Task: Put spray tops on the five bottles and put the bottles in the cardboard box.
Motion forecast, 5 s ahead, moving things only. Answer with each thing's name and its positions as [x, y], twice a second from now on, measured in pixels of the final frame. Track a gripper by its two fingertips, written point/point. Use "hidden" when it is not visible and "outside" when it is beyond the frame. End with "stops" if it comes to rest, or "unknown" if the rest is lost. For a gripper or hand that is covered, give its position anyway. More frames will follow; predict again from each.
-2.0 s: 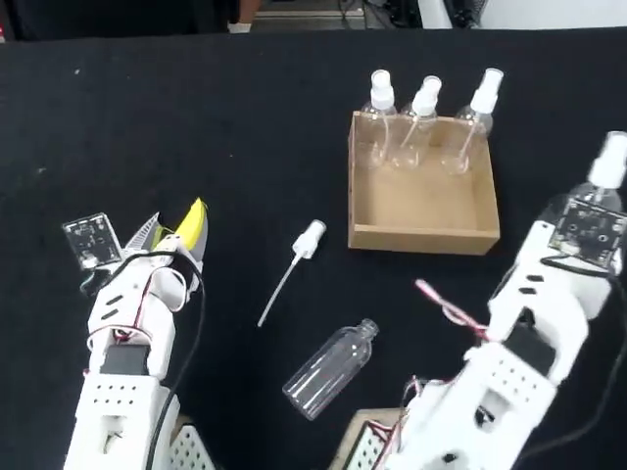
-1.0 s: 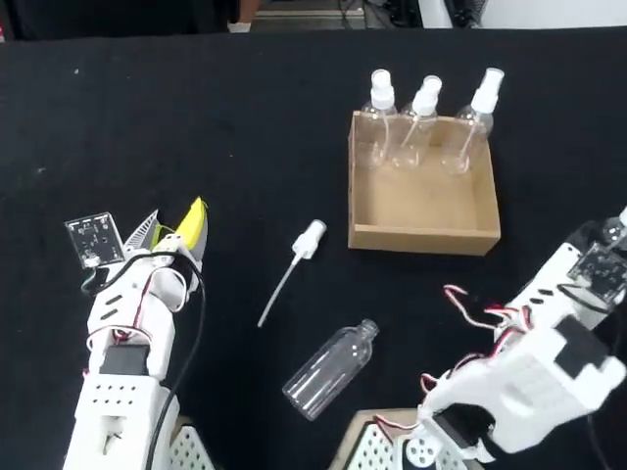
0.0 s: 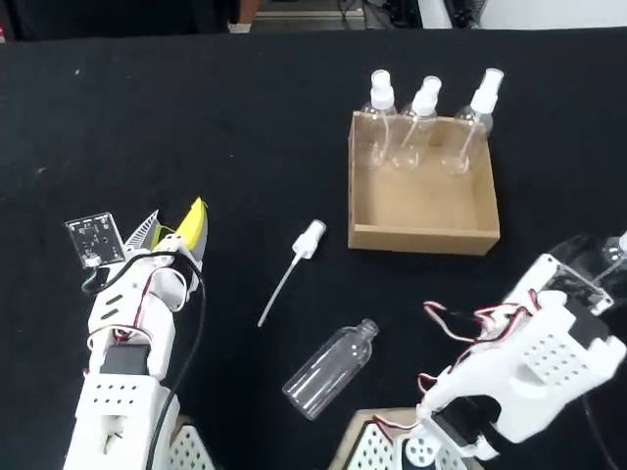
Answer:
right gripper: [584, 235]/[625, 285] [585, 233]/[625, 298] [587, 233]/[625, 300] [590, 234]/[625, 288] [594, 232]/[625, 281] [598, 230]/[625, 274] [594, 232]/[625, 275] [592, 233]/[625, 276] [597, 226]/[625, 270] stops

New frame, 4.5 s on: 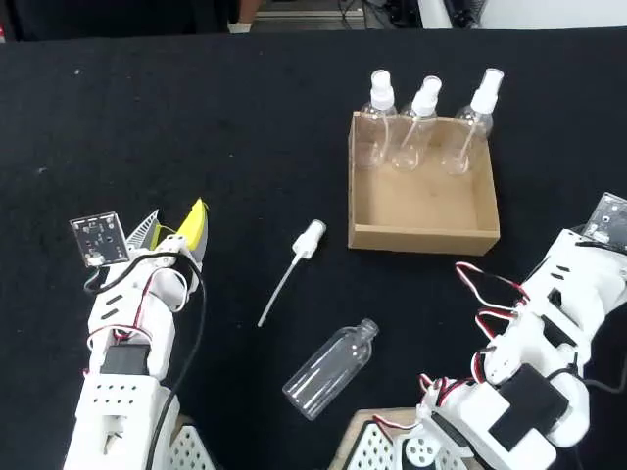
clear bottle with white spray top: hidden hidden hidden hidden hidden hidden hidden [623, 204] [538, 183] [439, 162] [409, 166]
right gripper: [597, 226]/[625, 270] [597, 228]/[625, 269] [598, 229]/[625, 268] [599, 227]/[625, 265] [601, 226]/[625, 262] [601, 226]/[625, 260] [600, 223]/[625, 257] [604, 203]/[625, 233] [518, 165]/[550, 186] [414, 140]/[458, 154] [383, 145]/[428, 153]

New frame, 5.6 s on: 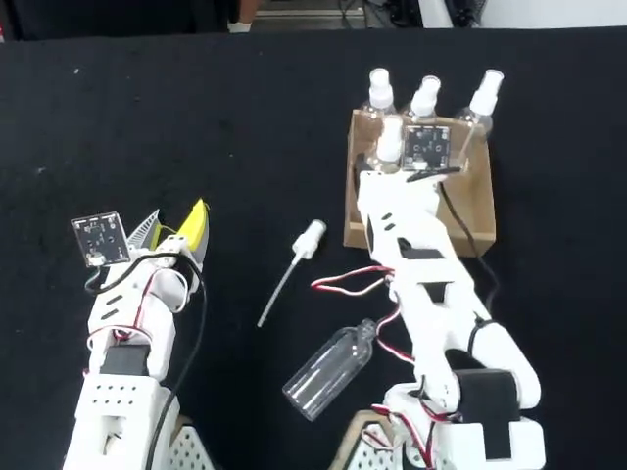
clear bottle with white spray top: [386, 169] [375, 172] [377, 173] [372, 170] [378, 174] stops
right gripper: [361, 154]/[407, 157] [351, 160]/[402, 159] [344, 171]/[411, 164] [331, 174]/[404, 162] [332, 174]/[409, 164] [340, 186]/[427, 176] [366, 202]/[454, 199] [347, 259]/[413, 245] [333, 312]/[380, 289] [340, 344]/[382, 323] [348, 354]/[374, 324]

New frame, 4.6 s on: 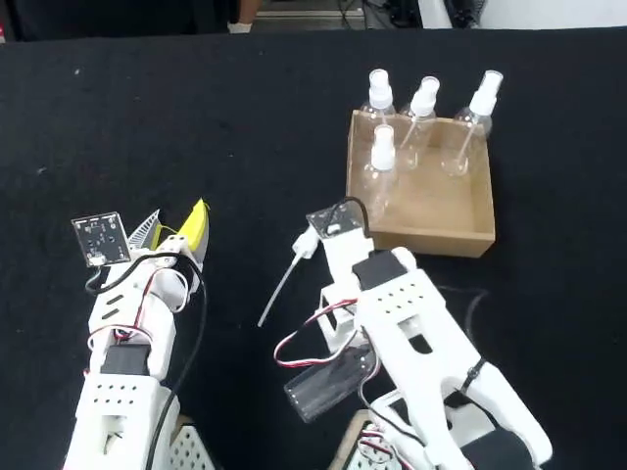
clear bottle without top: [336, 377] [334, 374] [334, 373] [327, 371] [319, 339] [330, 318] [332, 315] [330, 310] [319, 296] [319, 293] [326, 297]
left gripper: [159, 210]/[202, 199] [156, 210]/[199, 199] [100, 220]/[133, 193] [100, 220]/[133, 193] [100, 220]/[133, 193] [99, 220]/[132, 192] [100, 220]/[133, 193] stops
right gripper: [342, 351]/[382, 330] [349, 355]/[371, 323] [337, 376]/[343, 336] [330, 390]/[319, 349] [313, 358]/[338, 325] [315, 334]/[350, 308] [324, 331]/[358, 305] [339, 334]/[370, 307] [322, 340]/[351, 304] [324, 338]/[335, 296] [339, 332]/[321, 285]

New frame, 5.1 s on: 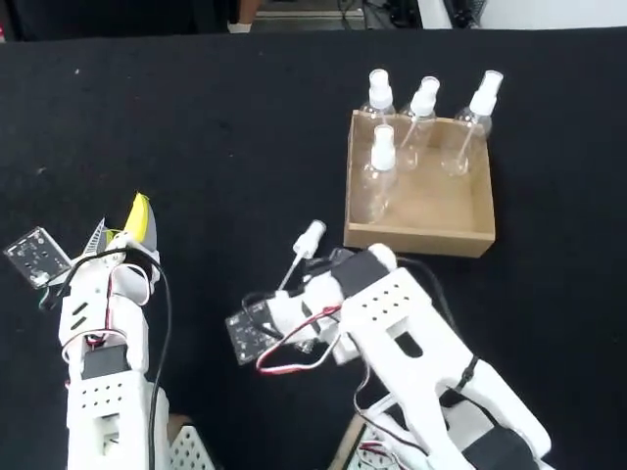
clear bottle without top: [327, 298] [329, 300] [336, 304] [363, 314] [368, 316] [365, 316] [363, 316] [363, 318] [365, 305] [364, 304] [372, 319]
right gripper: [342, 331]/[318, 283] [345, 321]/[310, 286] [334, 327]/[330, 285] [343, 326]/[371, 296] [345, 323]/[381, 300] [344, 320]/[381, 301] [343, 319]/[381, 302] [342, 321]/[377, 298] [340, 306]/[373, 279] [339, 307]/[372, 280] [352, 326]/[377, 295]

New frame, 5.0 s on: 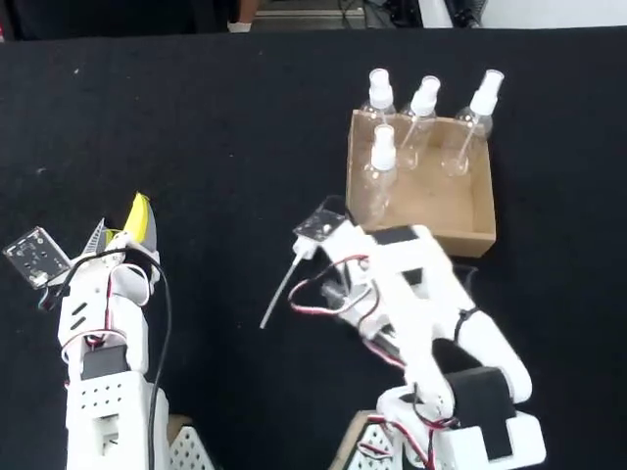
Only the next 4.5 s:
clear bottle without top: [372, 319] [372, 319] [371, 313] [372, 301] [373, 290] [373, 280] stops
left gripper: [104, 217]/[138, 193] [104, 217]/[138, 193] [104, 217]/[138, 193] [158, 236]/[191, 224] [212, 254]/[244, 256] [261, 264]/[292, 277] [287, 244]/[316, 259] [302, 227]/[331, 242] [302, 227]/[332, 240] [303, 232]/[330, 244]
right gripper: [352, 326]/[377, 295] [354, 328]/[383, 299] [353, 327]/[385, 302] [352, 308]/[388, 288] [351, 289]/[391, 274] [351, 273]/[393, 263] stops

